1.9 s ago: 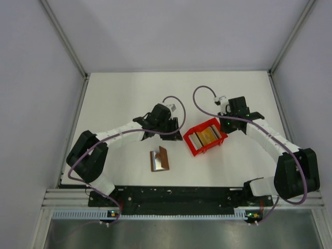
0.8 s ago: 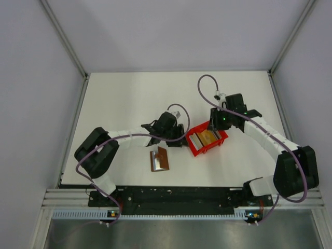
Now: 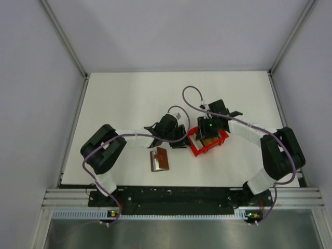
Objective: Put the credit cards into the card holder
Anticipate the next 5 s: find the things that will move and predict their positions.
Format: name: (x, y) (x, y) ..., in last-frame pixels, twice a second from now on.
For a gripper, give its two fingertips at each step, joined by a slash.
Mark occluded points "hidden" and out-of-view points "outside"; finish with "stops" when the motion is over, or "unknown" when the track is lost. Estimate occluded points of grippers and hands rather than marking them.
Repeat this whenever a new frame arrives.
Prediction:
red plastic card bin: (207, 137) (206, 137) (206, 137) (206, 137) (208, 136) (210, 135) (209, 135) (208, 135) (208, 137) (207, 140) (205, 144)
robot's left gripper: (187, 146)/(192, 145) (188, 147)/(193, 146) (188, 147)/(193, 146) (188, 147)/(193, 146) (188, 146)/(192, 145) (186, 146)/(192, 145) (187, 143)/(195, 141) (187, 128)/(195, 126) (189, 135)/(195, 134) (190, 139)/(193, 137) (188, 142)/(191, 140)
robot's right gripper: (196, 139)/(201, 138) (196, 137)/(197, 137) (195, 137)/(199, 137) (195, 135)/(195, 135) (198, 134)/(198, 134) (203, 132)/(207, 131) (205, 135)/(211, 135) (204, 138)/(210, 138) (203, 139)/(208, 139) (202, 139)/(208, 139) (196, 139)/(203, 139)

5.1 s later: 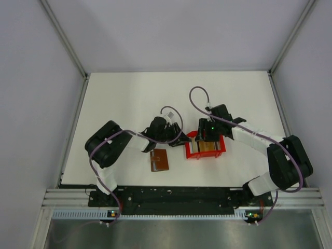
robot's right gripper: (196, 140)/(204, 140) (194, 141)/(204, 141) (200, 140)/(209, 138) (210, 144)/(220, 143) (206, 142)/(214, 142) (204, 143)/(210, 143) (202, 142)/(206, 143) (203, 141)/(208, 141) (203, 143)/(207, 143) (203, 143)/(206, 143) (201, 143)/(201, 143)

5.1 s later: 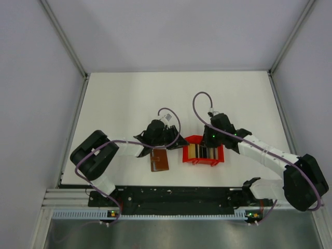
brown leather card holder: (160, 160) (160, 160) (160, 160) (160, 160) (160, 160) (160, 160) (160, 160) (160, 160) (160, 160) (164, 160) (170, 158)
black credit card: (206, 151) (206, 151) (206, 151) (203, 141) (203, 136) (197, 145) (179, 155) (151, 153) (149, 155) (155, 154) (166, 151)
robot's left gripper: (186, 145)/(189, 143) (186, 145)/(189, 144) (186, 145)/(189, 143) (185, 145)/(187, 143) (184, 147)/(190, 142) (164, 138)/(176, 132) (133, 154)/(146, 146) (122, 163)/(134, 151) (124, 165)/(136, 154) (126, 164)/(138, 153) (133, 159)/(145, 150)
robot's right gripper: (200, 144)/(201, 144) (200, 146)/(200, 146) (201, 149)/(201, 149) (201, 138)/(201, 138) (203, 135)/(203, 135) (196, 140)/(196, 140) (176, 150)/(176, 150) (147, 149)/(147, 149) (146, 150)/(146, 150) (154, 150)/(154, 150) (164, 146)/(164, 146)

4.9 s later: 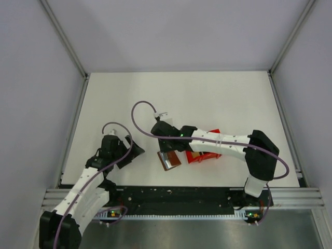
brown leather card holder: (169, 159) (179, 155) (181, 154) (182, 154) (182, 153) (174, 154) (170, 155) (170, 155) (169, 156) (167, 157) (165, 156)
black credit card: (164, 151) (178, 148) (187, 146) (192, 145) (192, 145) (186, 143) (175, 147) (177, 150) (186, 152) (189, 154) (188, 154)
robot's left gripper: (131, 160)/(143, 151) (141, 159)/(154, 152) (161, 156)/(173, 151) (171, 156)/(179, 153) (174, 156)/(174, 156) (163, 152)/(163, 152) (158, 155)/(158, 155) (158, 154)/(158, 154) (156, 155)/(156, 155) (153, 158)/(153, 158) (149, 156)/(149, 156)
robot's right gripper: (163, 147)/(163, 147) (177, 141)/(177, 141) (186, 139)/(186, 139) (192, 139)/(192, 139) (192, 140)/(192, 140) (185, 140)/(185, 140) (171, 143)/(171, 143) (175, 145)/(175, 145) (185, 147)/(185, 147) (188, 148)/(188, 148) (187, 148)/(187, 148)

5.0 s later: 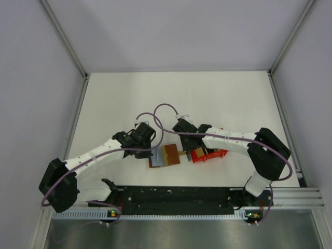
black credit card: (188, 154) (181, 152) (165, 150) (163, 152) stops
robot's left gripper: (149, 156)/(149, 156) (153, 156)/(153, 156) (156, 156)/(156, 156) stops
robot's right gripper: (187, 148)/(187, 148) (181, 146)/(181, 146) (162, 144)/(162, 144) (161, 145)/(161, 145) (162, 146)/(162, 146) (161, 148)/(161, 148) (160, 148)/(160, 148) (160, 148)/(160, 148) (161, 147)/(161, 147) stops

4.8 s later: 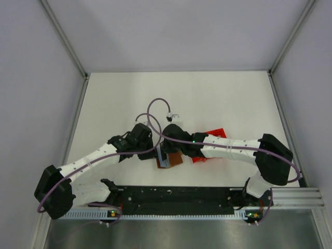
black credit card: (163, 153) (162, 153) (161, 153) (161, 152) (161, 153) (162, 153) (167, 152) (172, 151) (171, 156) (173, 157) (172, 154)
robot's right gripper: (162, 147)/(162, 147) (161, 146)/(161, 146) (160, 147)/(160, 147) (160, 146)/(160, 146) (161, 144)/(161, 144) (161, 147)/(161, 147) (165, 147)/(165, 147) (172, 145)/(172, 145) (169, 152)/(169, 152) (172, 152)/(172, 152) (170, 148)/(170, 148)

